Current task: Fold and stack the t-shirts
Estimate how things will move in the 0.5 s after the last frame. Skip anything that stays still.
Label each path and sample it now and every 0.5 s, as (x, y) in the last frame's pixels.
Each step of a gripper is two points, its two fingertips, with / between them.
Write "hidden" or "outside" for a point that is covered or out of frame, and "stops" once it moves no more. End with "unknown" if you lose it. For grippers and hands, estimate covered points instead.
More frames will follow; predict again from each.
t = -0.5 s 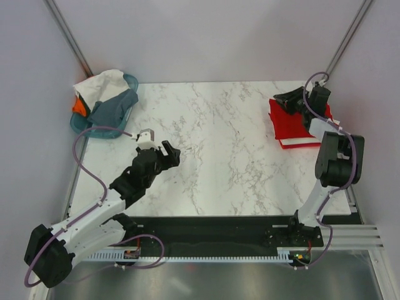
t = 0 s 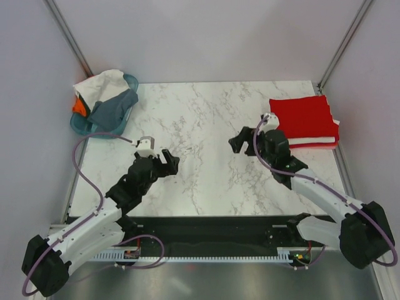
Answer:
robot's left gripper: (160, 159)/(177, 158) (157, 167)/(174, 167)
robot's right gripper: (231, 140)/(248, 141) (246, 162)/(264, 162)

